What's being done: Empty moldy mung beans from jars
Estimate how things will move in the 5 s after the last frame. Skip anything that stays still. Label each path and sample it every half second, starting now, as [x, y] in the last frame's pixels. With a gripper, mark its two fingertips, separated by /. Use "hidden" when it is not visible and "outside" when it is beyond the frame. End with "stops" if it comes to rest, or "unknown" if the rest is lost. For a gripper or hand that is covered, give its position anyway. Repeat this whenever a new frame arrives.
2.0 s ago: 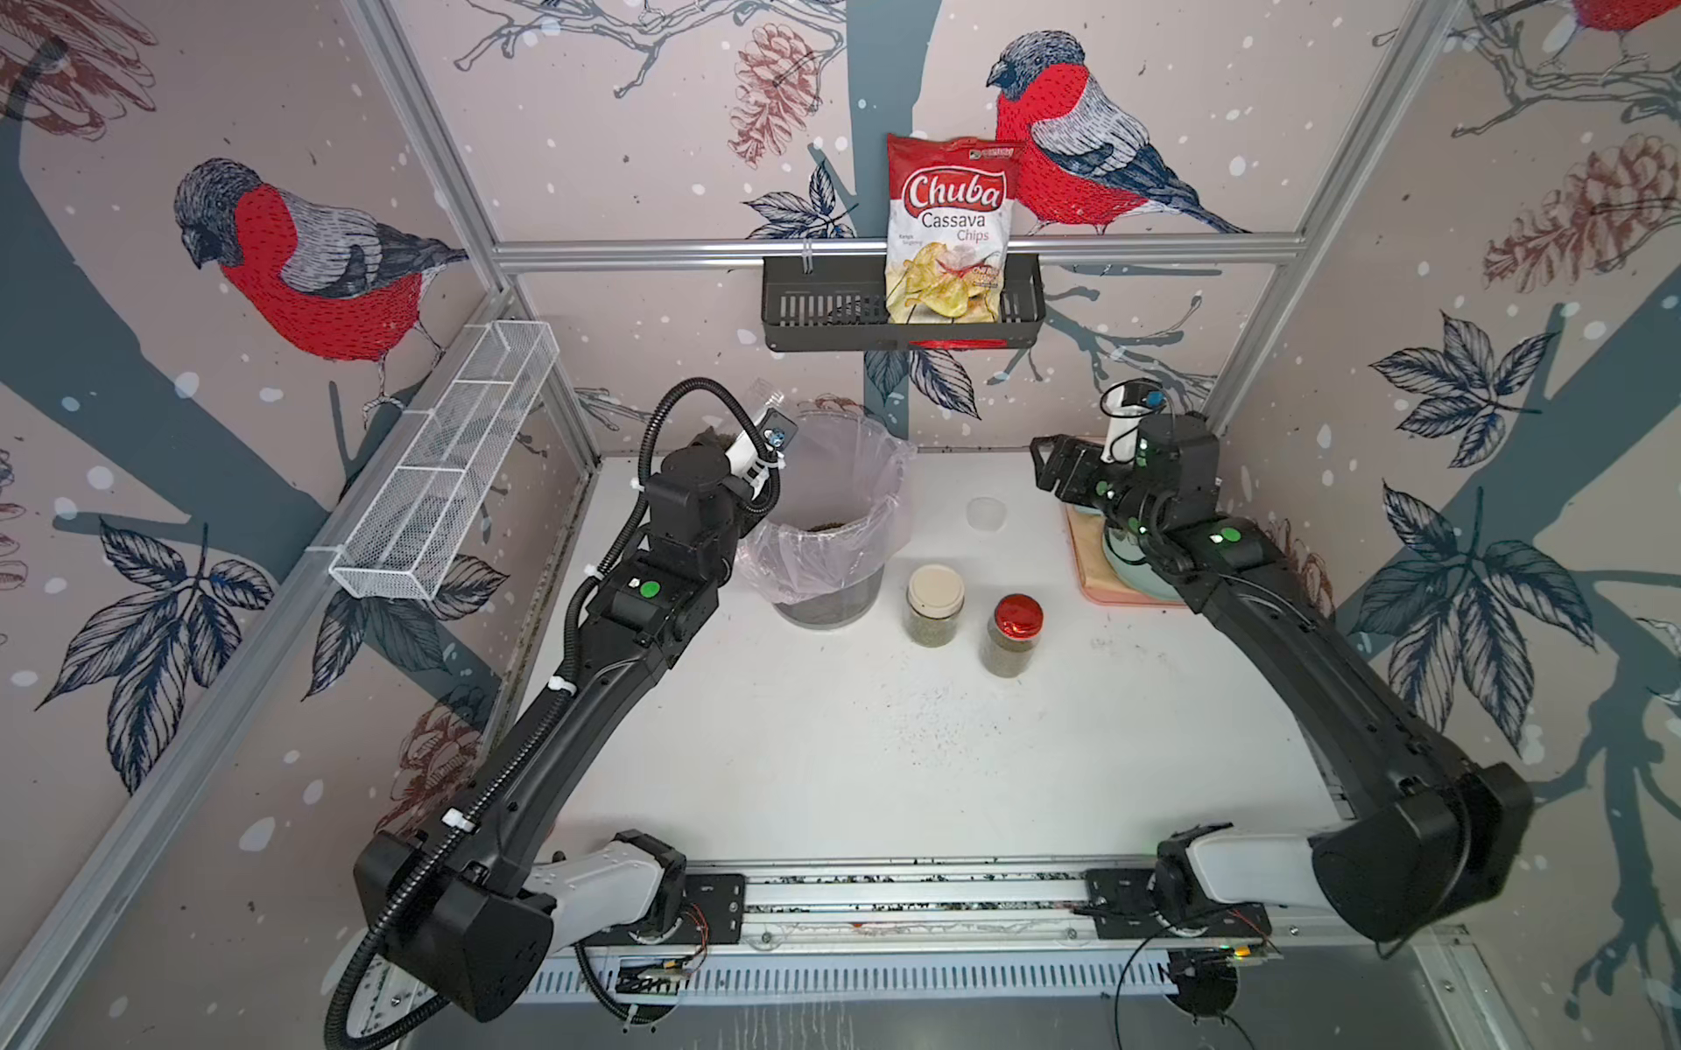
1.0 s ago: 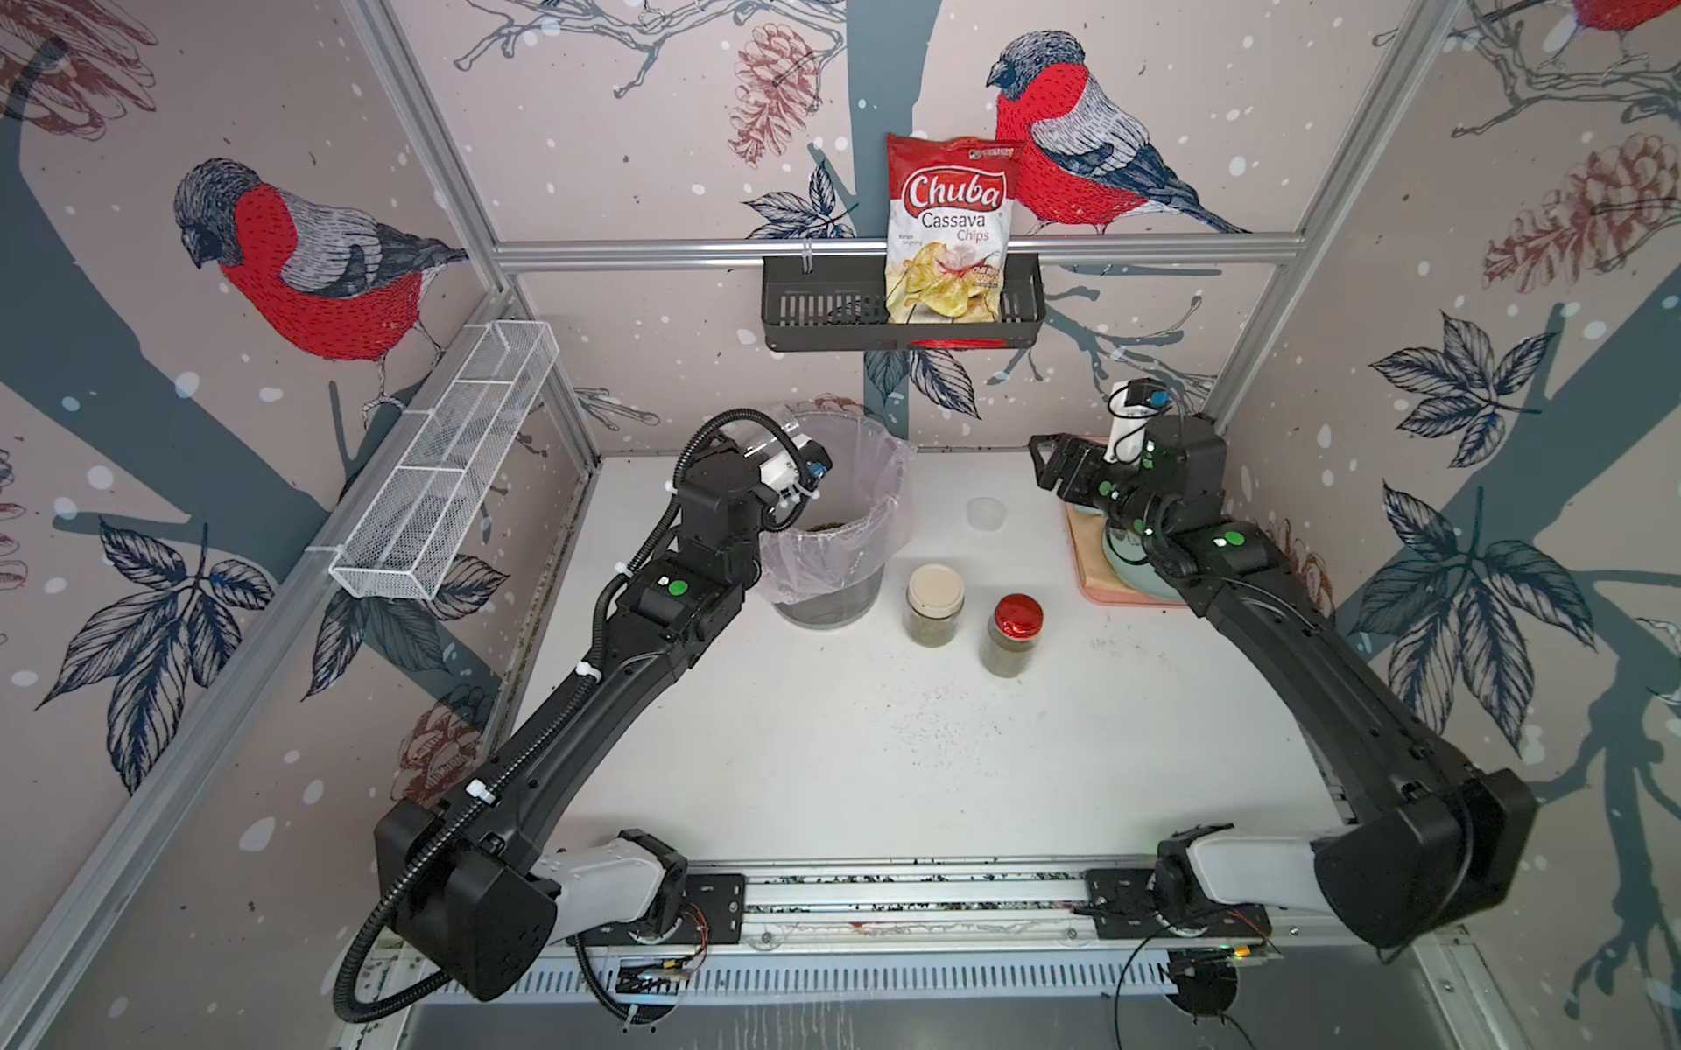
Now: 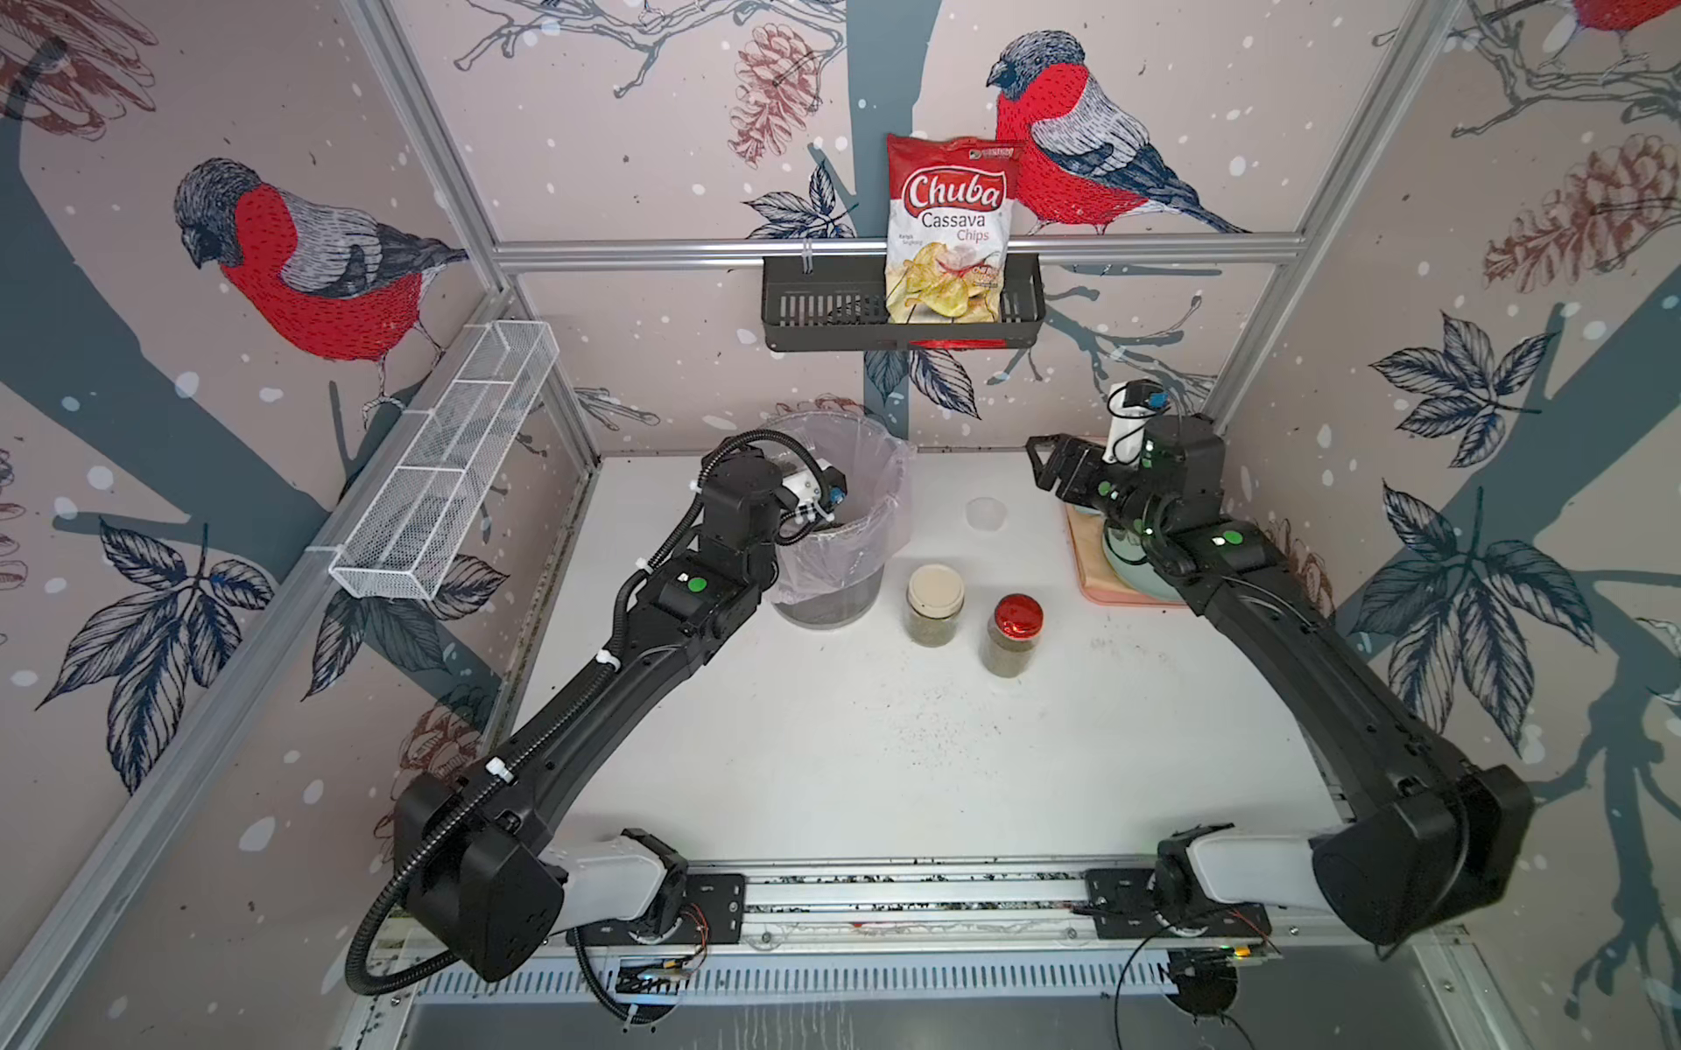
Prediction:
empty clear jar: [793, 504] [794, 505] [795, 506] [796, 507] [796, 507] [800, 510] [804, 511] [808, 507] [816, 498] [821, 488] [827, 489]
robot's left gripper: [732, 440]/[742, 480] [740, 439]/[743, 481] [739, 434]/[738, 476] [742, 430]/[737, 472] [743, 427]/[737, 469] [751, 441]/[742, 483] [765, 444]/[753, 485] [776, 448]/[761, 489] [778, 431]/[761, 471] stops

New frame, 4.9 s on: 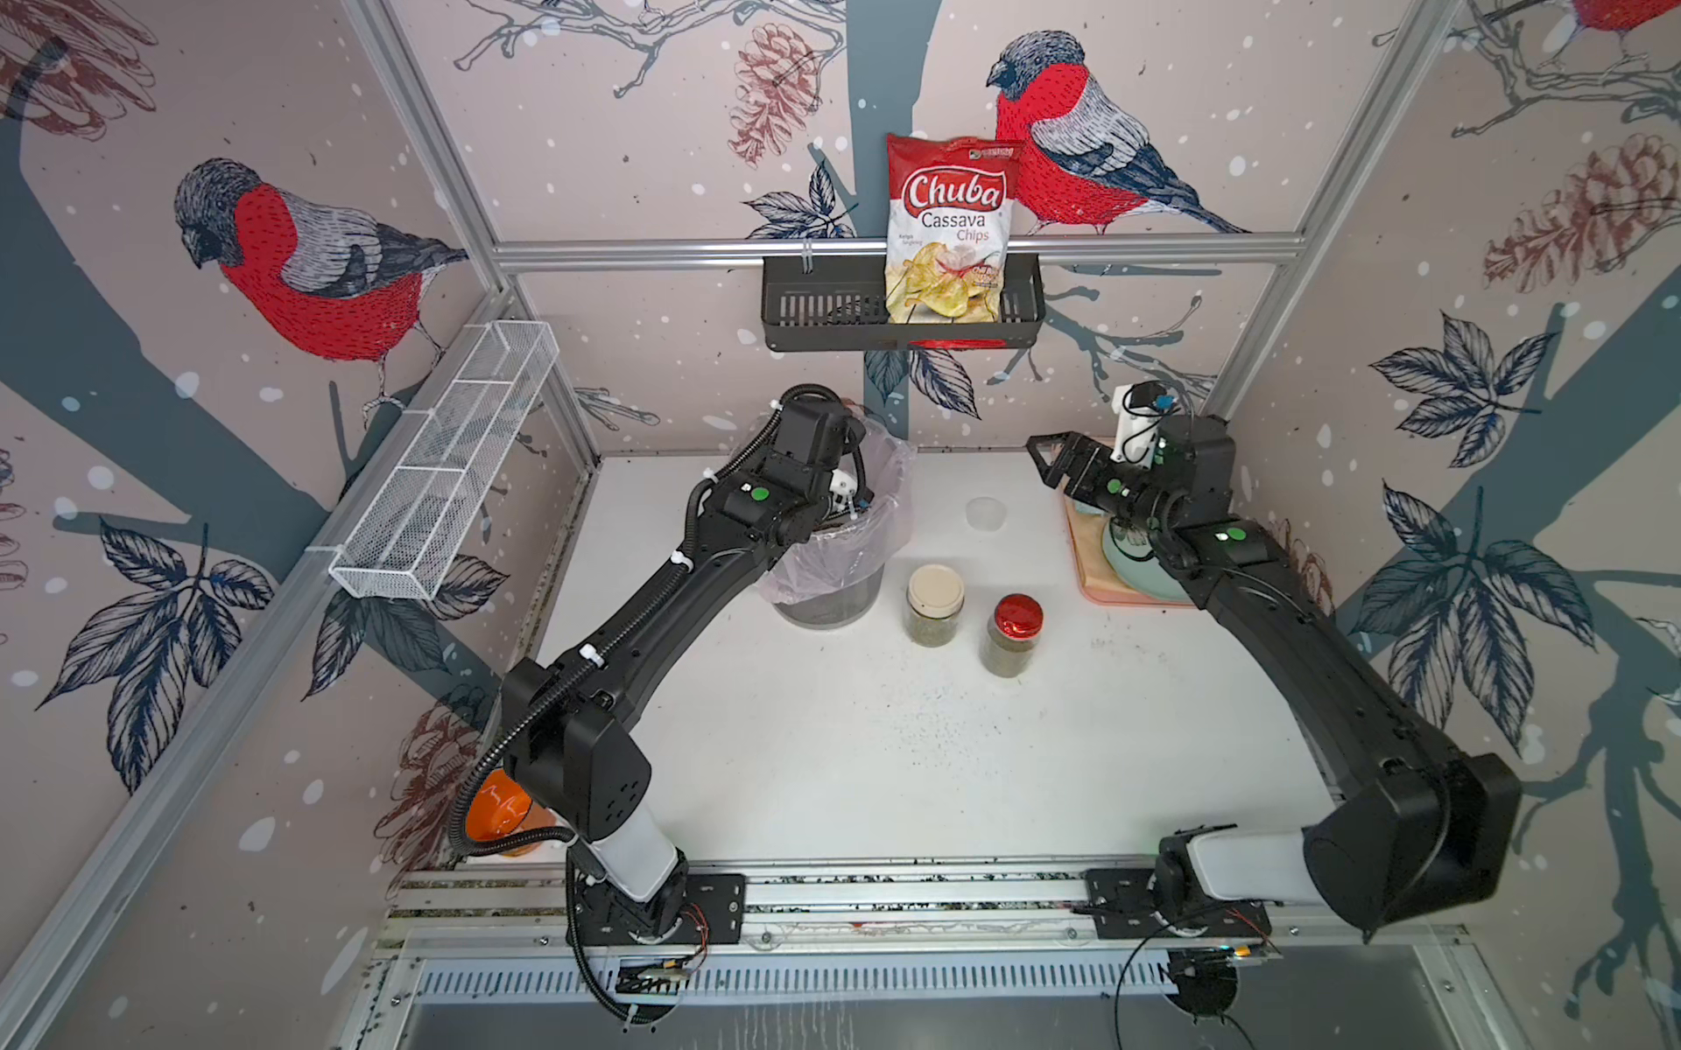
empty clear jar: [827, 488] [825, 491] [817, 486] [809, 487] [815, 470] [844, 406] [890, 383] [919, 442] [922, 469] [920, 472] [938, 455]
robot's left gripper: [787, 420]/[764, 459] [783, 434]/[760, 472] [776, 419]/[755, 458] [774, 413]/[753, 453] [768, 421]/[748, 461] [796, 386]/[790, 432] [837, 364]/[860, 420] [877, 443]/[904, 497] [911, 488]/[937, 530] stops
robot's right gripper: [1031, 442]/[1070, 459] [1035, 438]/[1074, 455] [1038, 437]/[1077, 454] [1037, 437]/[1076, 454] [1034, 439]/[1073, 456] [1004, 438]/[1036, 448] [1015, 428]/[1039, 429] [1023, 445]/[1041, 427] [965, 501]/[991, 465] [915, 498]/[943, 461] [902, 488]/[921, 465]

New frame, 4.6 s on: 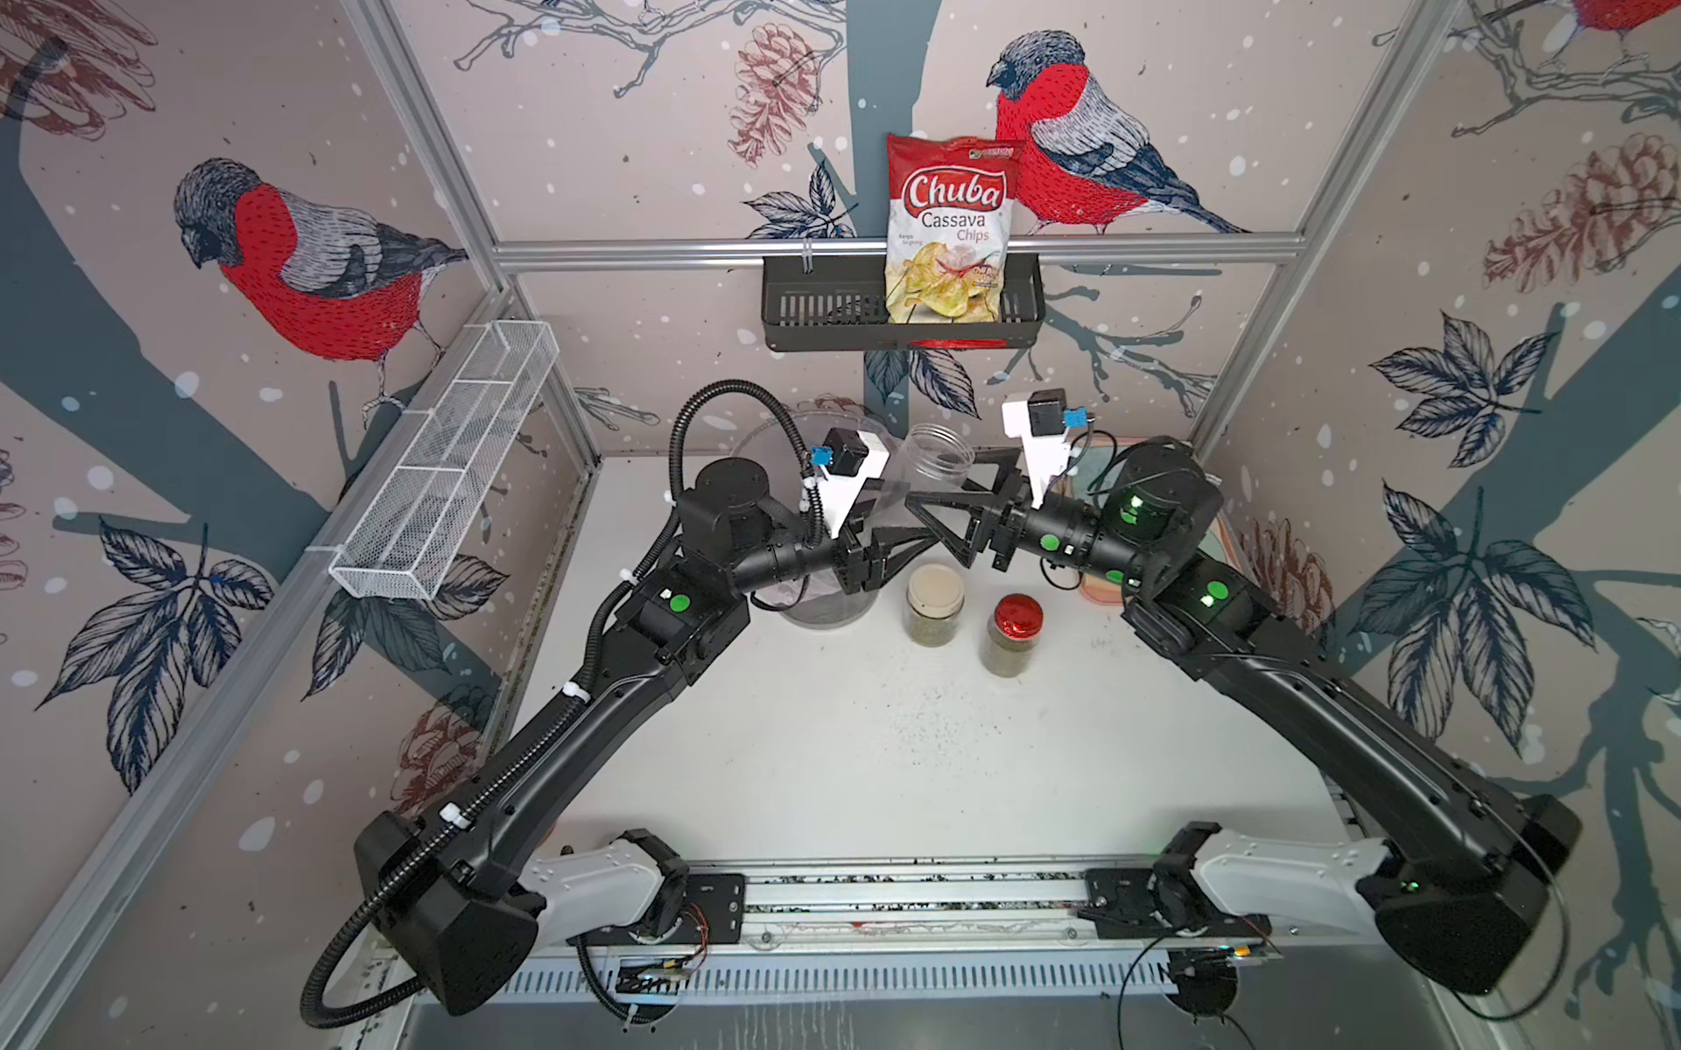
empty clear jar: [919, 472] [943, 451] [967, 429] [990, 407] [1005, 424] [1019, 442] [1027, 451] hidden hidden hidden [1024, 462]
robot's left gripper: [910, 491]/[937, 530] [909, 492]/[936, 531] [896, 476]/[941, 537] [830, 447]/[898, 493] [732, 473]/[816, 502] [724, 504]/[806, 528] [714, 511]/[795, 530] [699, 512]/[781, 527] [692, 508]/[775, 520] [685, 507]/[770, 518] [707, 496]/[789, 511]
robot's right gripper: [909, 497]/[937, 462] [899, 485]/[914, 466] [903, 479]/[921, 460] [970, 399]/[1002, 389] [1024, 403]/[1064, 405] [1041, 436]/[1075, 443] [1025, 431]/[1055, 439] [1014, 439]/[1043, 445] [1005, 452]/[1044, 458] [1003, 433]/[1049, 440] [1008, 360]/[1062, 370]

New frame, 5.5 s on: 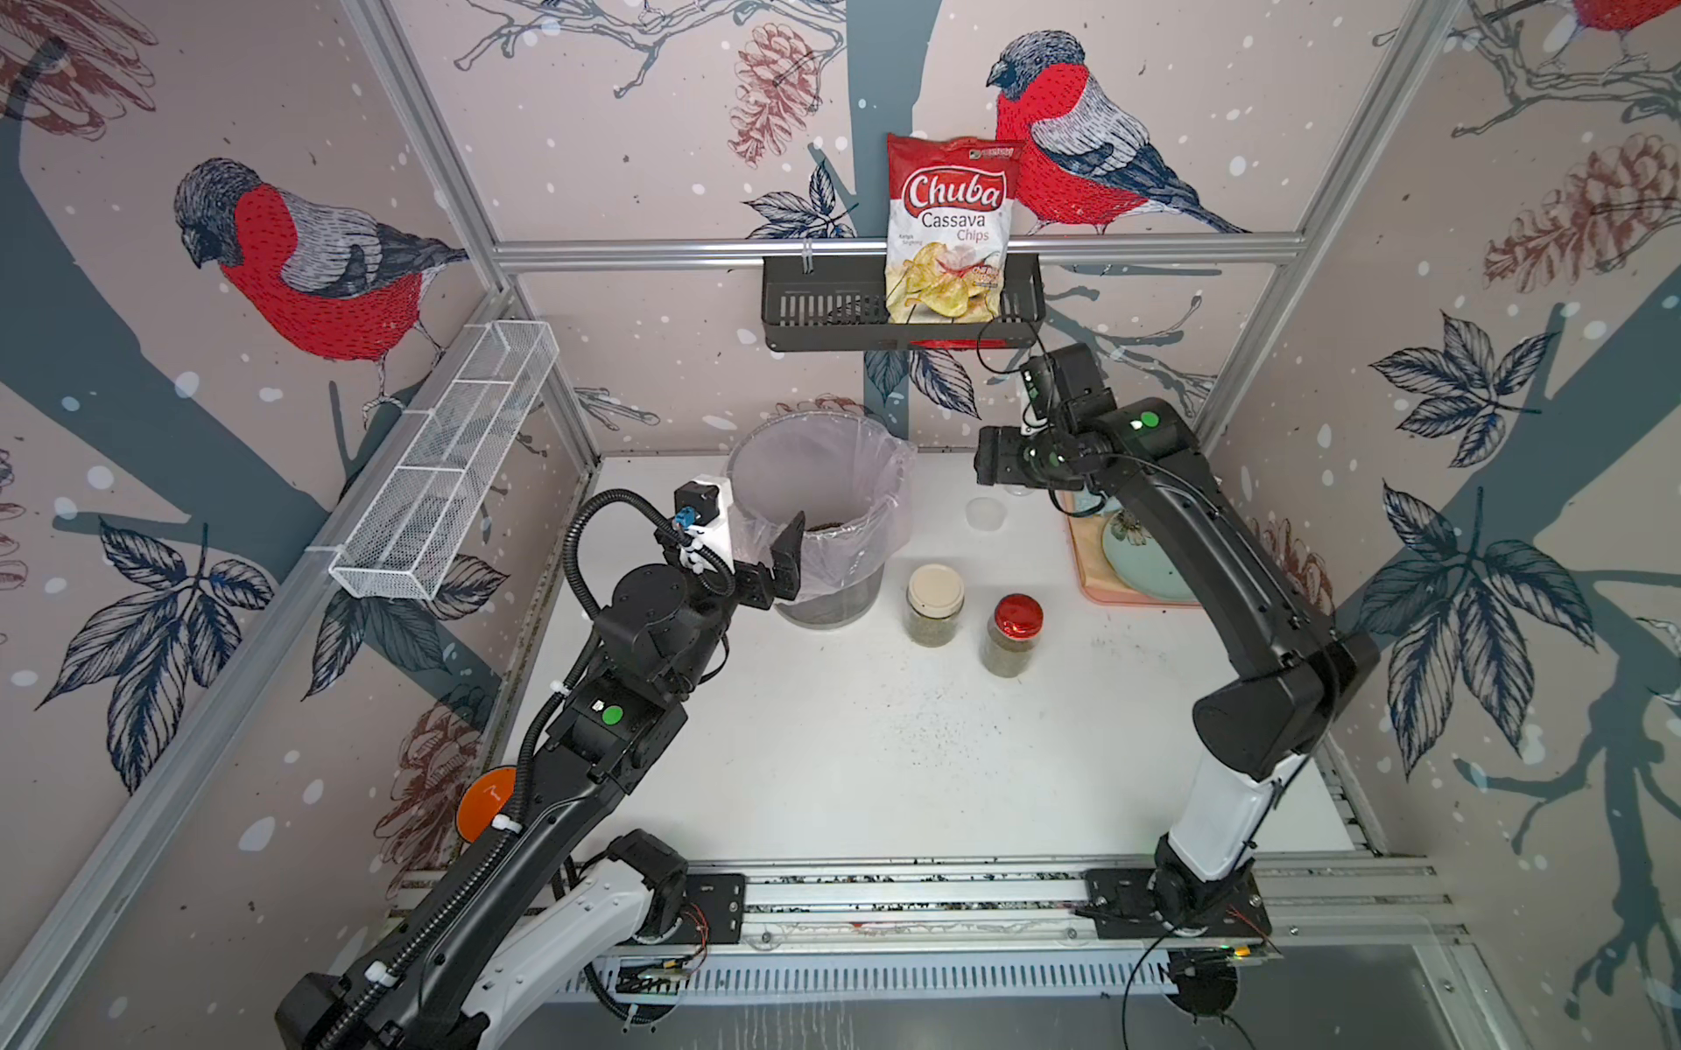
jar of mung beans: [1011, 638] [1011, 638] [1011, 638] [1011, 638] [1011, 638] [1011, 638] [1011, 638] [1011, 638] [1009, 631] [1002, 614] [997, 605]
robot's left gripper: [718, 500]/[798, 515] [723, 506]/[802, 523] [722, 510]/[801, 527] [720, 510]/[799, 526] [721, 511]/[799, 526] [719, 511]/[798, 526] [717, 511]/[796, 526] [718, 512]/[796, 527] [719, 512]/[798, 527] [766, 517]/[838, 550] [834, 534]/[893, 592]
robot's right gripper: [978, 460]/[1037, 465] [994, 560]/[1058, 560] [988, 594]/[1056, 593] [985, 607]/[1050, 607] [984, 617]/[1046, 616] [986, 623]/[1044, 622] [987, 624]/[1038, 623] [993, 626]/[1036, 626] [993, 621]/[1036, 621] [988, 596]/[1032, 597] [991, 590]/[1034, 592]

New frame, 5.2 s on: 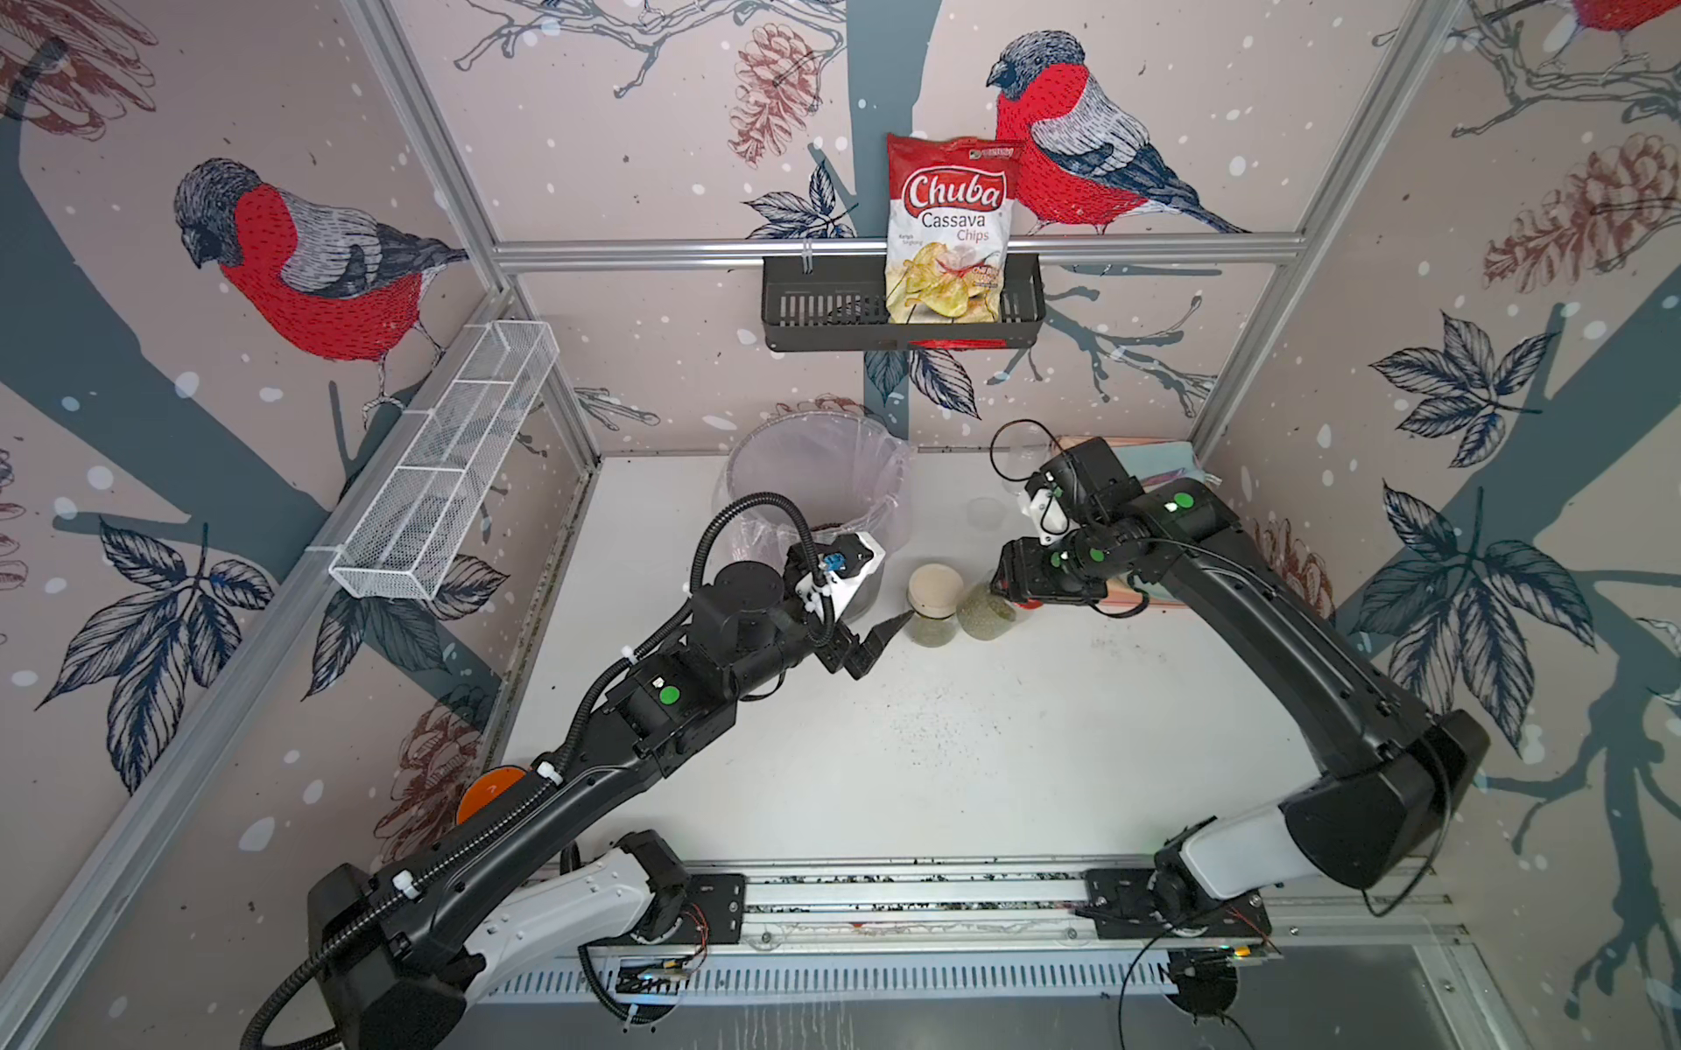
jar of mung beans: [995, 604] [987, 605] [977, 608] [961, 616] [946, 627] [930, 638] [919, 643] stops
red jar lid: [1019, 585] [1013, 585] [1006, 587] [994, 595] [980, 604] [964, 614] [953, 617] stops
robot's left gripper: [854, 550]/[908, 612] [867, 568]/[917, 635] [888, 599]/[928, 669] [897, 604]/[936, 677] [899, 609]/[937, 682] [898, 607]/[937, 680] [896, 605]/[935, 677] [900, 608]/[933, 668] [899, 616]/[926, 667] stops
robot's right gripper: [993, 589]/[1035, 591] [995, 586]/[1036, 588] [982, 590]/[1022, 591] [970, 601]/[1010, 600] [956, 611]/[994, 607] [936, 621]/[971, 616] [925, 630]/[958, 624] stops

